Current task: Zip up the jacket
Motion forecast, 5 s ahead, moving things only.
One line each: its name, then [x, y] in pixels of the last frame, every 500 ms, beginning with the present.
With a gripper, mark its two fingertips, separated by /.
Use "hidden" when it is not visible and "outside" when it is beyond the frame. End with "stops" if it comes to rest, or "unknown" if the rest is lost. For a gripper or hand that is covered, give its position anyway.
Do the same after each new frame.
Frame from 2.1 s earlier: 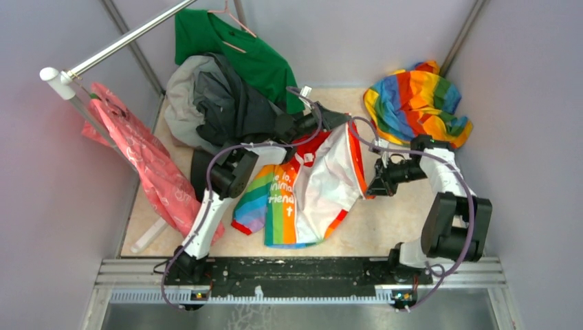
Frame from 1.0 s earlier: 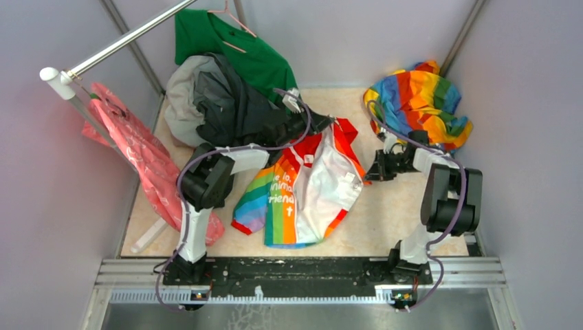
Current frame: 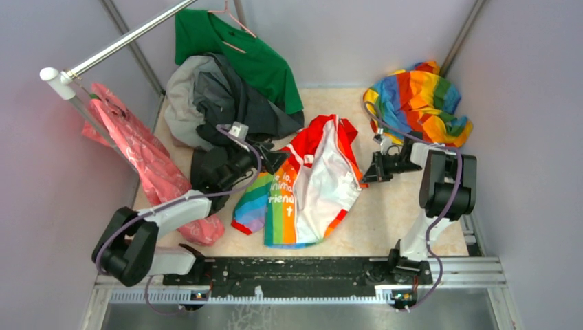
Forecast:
robot's left gripper: [275, 145]/[290, 152] [270, 166]/[283, 172] [275, 172]/[285, 179] [276, 176]/[285, 183] [279, 194]/[286, 196] [275, 206]/[283, 205] stops
robot's right gripper: [360, 182]/[360, 182] [362, 182]/[363, 182] [367, 176]/[370, 175] [366, 168]/[369, 165] [319, 207]/[317, 191] [289, 220]/[295, 212] [288, 214]/[298, 209] [285, 217]/[292, 214] [284, 211]/[288, 210] [289, 203]/[289, 203] [293, 194]/[293, 194]

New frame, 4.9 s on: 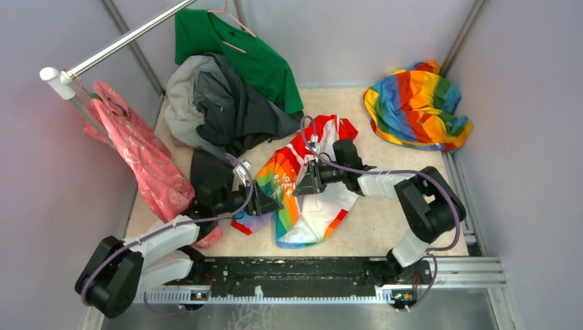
robot's left gripper: [276, 205]/[283, 206] [284, 212]/[288, 212] [287, 211]/[287, 211] [289, 209]/[289, 209] [288, 208]/[288, 208] [281, 205]/[286, 209] [275, 199]/[280, 204] [283, 213]/[290, 217] [290, 218]/[290, 218] [291, 215]/[291, 215] [287, 213]/[292, 216]
robot's right gripper: [293, 193]/[293, 193] [292, 195]/[292, 195] [292, 199]/[293, 196] [295, 213]/[294, 205] [292, 212]/[292, 211] [291, 205]/[291, 205] [294, 209]/[294, 209] [292, 206]/[292, 206] [291, 205]/[291, 205] [294, 211]/[293, 209] [293, 211]/[293, 211]

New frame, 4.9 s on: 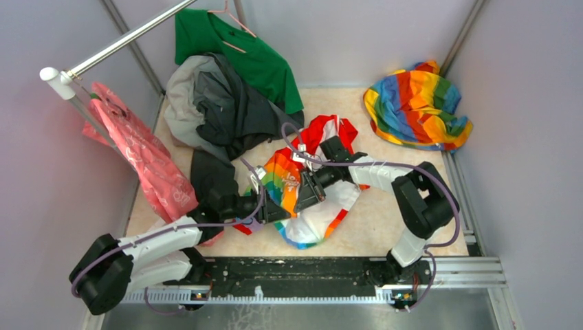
robot's left gripper: [289, 214]/[290, 215] [277, 203]/[286, 209] [282, 207]/[291, 212] [287, 208]/[291, 211] [289, 212]/[290, 212] [290, 211]/[290, 211] [292, 205]/[292, 205] [295, 197]/[295, 197] stops
robot's right gripper: [293, 211]/[293, 210] [292, 210]/[292, 210] [291, 208]/[291, 208] [288, 206]/[288, 206] [288, 206]/[288, 206] [291, 202]/[289, 199] [333, 183]/[333, 169] [361, 182]/[370, 167] [360, 186]/[370, 177] [359, 185]/[365, 181] [358, 184]/[363, 182]

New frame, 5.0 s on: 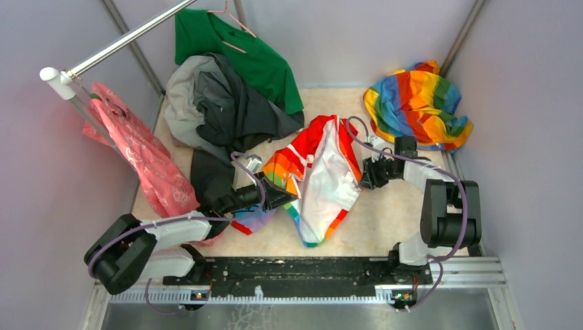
robot's left gripper: [297, 197]/[297, 197] [297, 197]/[297, 197] [306, 193]/[306, 193] [314, 188]/[314, 188] [315, 189]/[315, 189] stops
robot's right gripper: [358, 185]/[363, 182] [358, 177]/[358, 177] [335, 186]/[335, 185] [330, 189]/[330, 188] [328, 185]/[328, 185] stops

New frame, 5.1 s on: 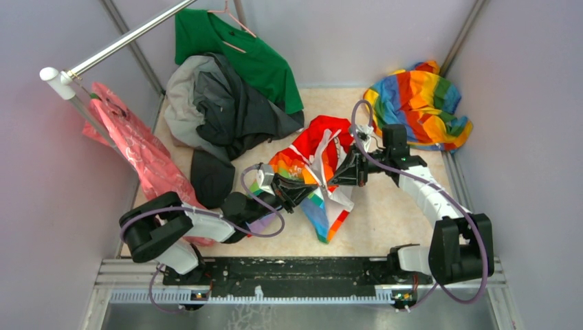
robot's left gripper: [317, 185]/[317, 185] [317, 185]/[317, 185] [317, 185]/[317, 185] [318, 186]/[318, 186] [319, 188]/[319, 188] [321, 191]/[321, 191] [323, 194]/[323, 194] [321, 191]/[321, 191] [322, 199]/[322, 199] [323, 206]/[323, 206] [328, 210]/[328, 210]
robot's right gripper: [327, 182]/[327, 181] [327, 182]/[327, 181] [327, 181]/[327, 181] [327, 181]/[327, 181] [327, 181]/[327, 181] [327, 181]/[327, 181] [327, 181]/[327, 181] [327, 181]/[327, 181] [325, 183]/[325, 183] [327, 191]/[327, 191] [330, 196]/[330, 196]

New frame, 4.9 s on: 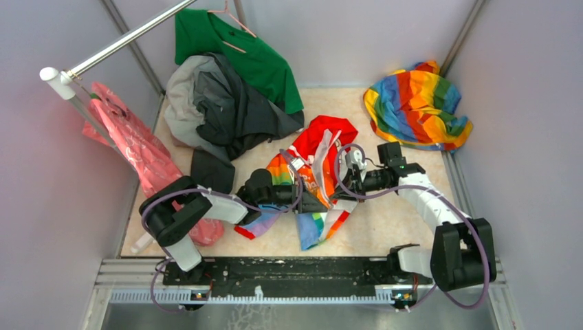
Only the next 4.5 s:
robot's right gripper: [329, 195]/[329, 195] [330, 196]/[330, 195] [331, 194]/[330, 188] [337, 199]/[337, 182] [337, 215]/[336, 202] [336, 211]/[336, 203] [335, 211]/[334, 202] [336, 207]/[336, 191] [337, 210]/[337, 202] [332, 207]/[332, 200]

